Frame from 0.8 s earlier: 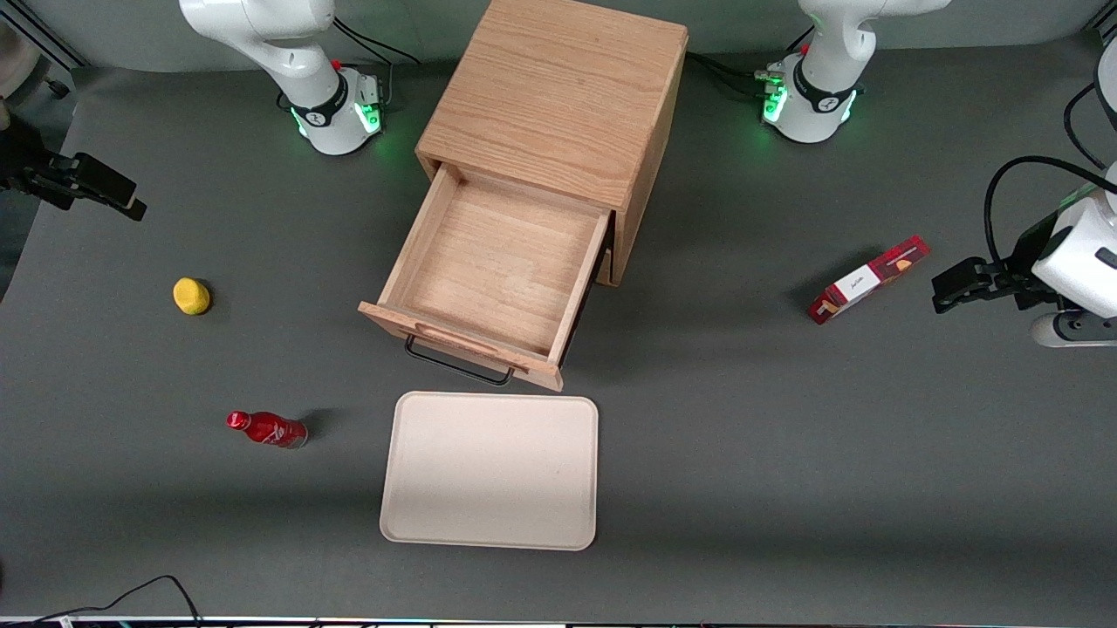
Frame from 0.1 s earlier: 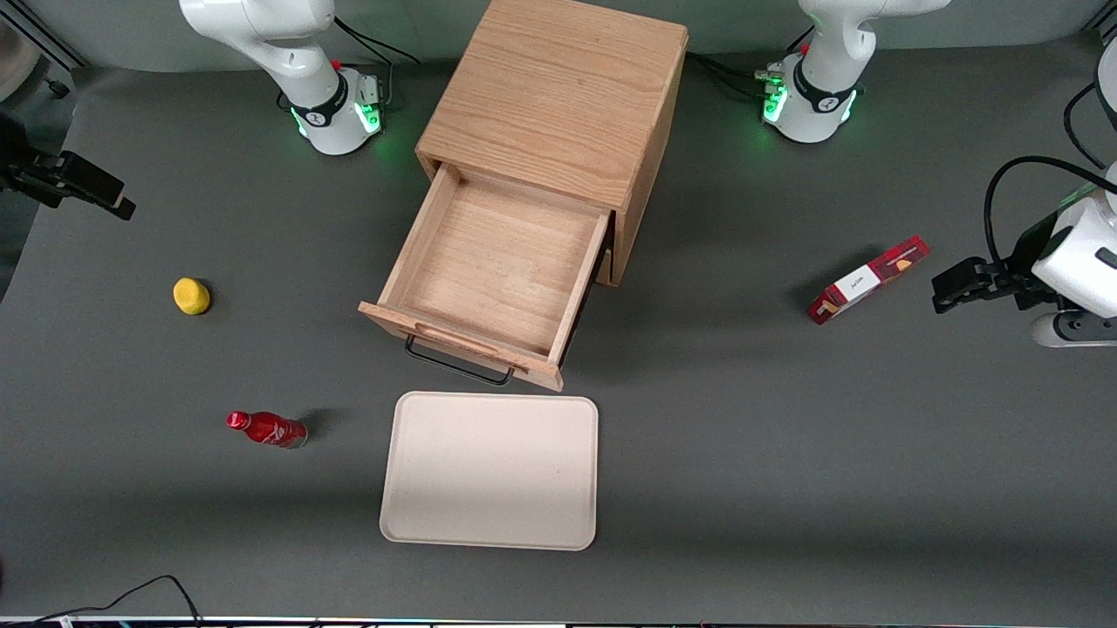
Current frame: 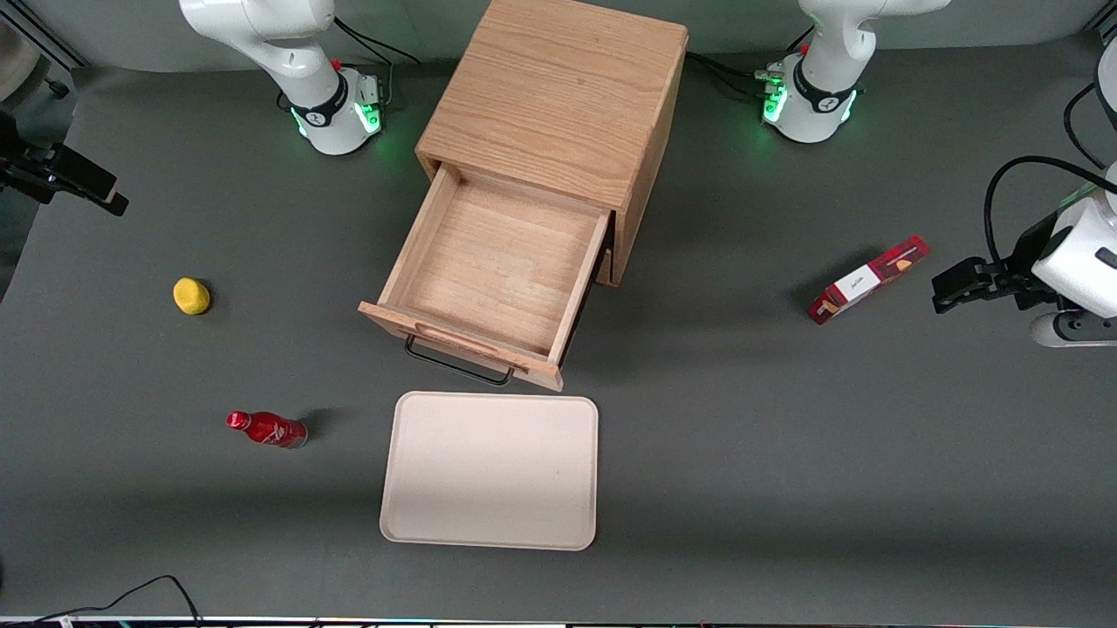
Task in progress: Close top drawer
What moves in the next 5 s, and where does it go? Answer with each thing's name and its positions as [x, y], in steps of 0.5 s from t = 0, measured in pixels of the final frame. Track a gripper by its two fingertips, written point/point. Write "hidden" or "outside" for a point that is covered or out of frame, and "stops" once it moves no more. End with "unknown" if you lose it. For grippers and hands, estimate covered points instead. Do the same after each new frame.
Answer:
gripper: [56, 200]/[123, 210] [67, 210]/[133, 214] [110, 275]/[185, 259] [237, 353]/[309, 319] [337, 397]/[386, 347] [343, 394]/[376, 337] [371, 414]/[398, 362] [391, 414]/[418, 364] [409, 406]/[437, 356] [418, 408]/[446, 359] [428, 407]/[455, 359]

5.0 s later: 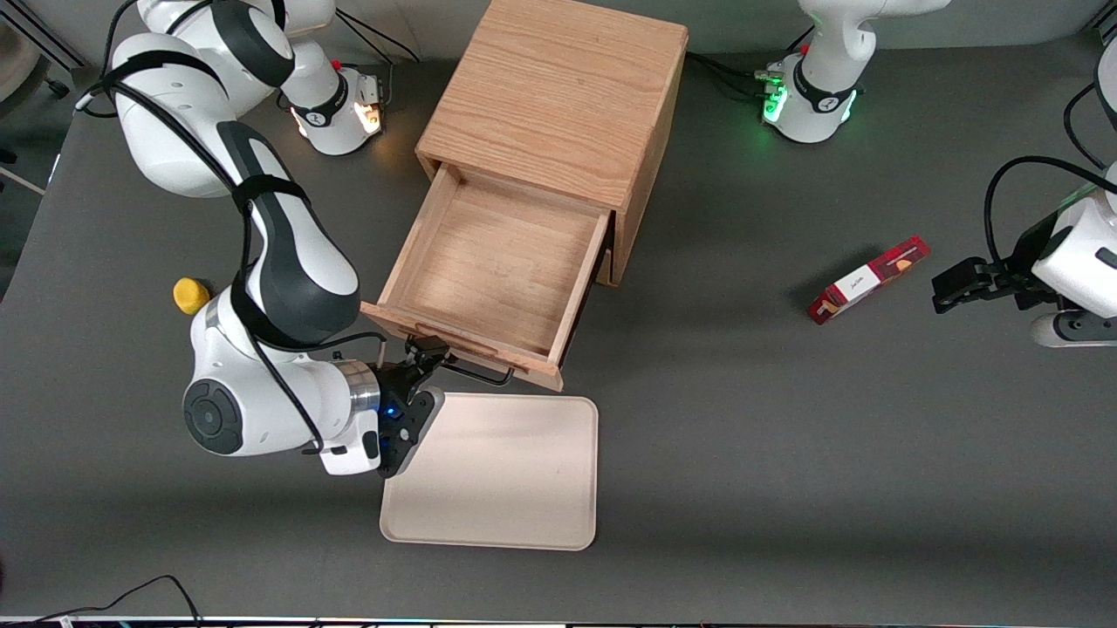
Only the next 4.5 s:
wooden top drawer: [492, 274] [493, 272] [501, 257] [514, 225] [527, 194] [539, 164] [542, 158] stops
gripper: [428, 407]/[455, 359] [430, 402]/[456, 355] [446, 383]/[470, 335] [464, 347]/[486, 298] [481, 312]/[502, 262] [498, 282]/[519, 233] [511, 261]/[532, 212] [510, 260]/[531, 211] [510, 250]/[535, 197] [407, 157]/[465, 112]

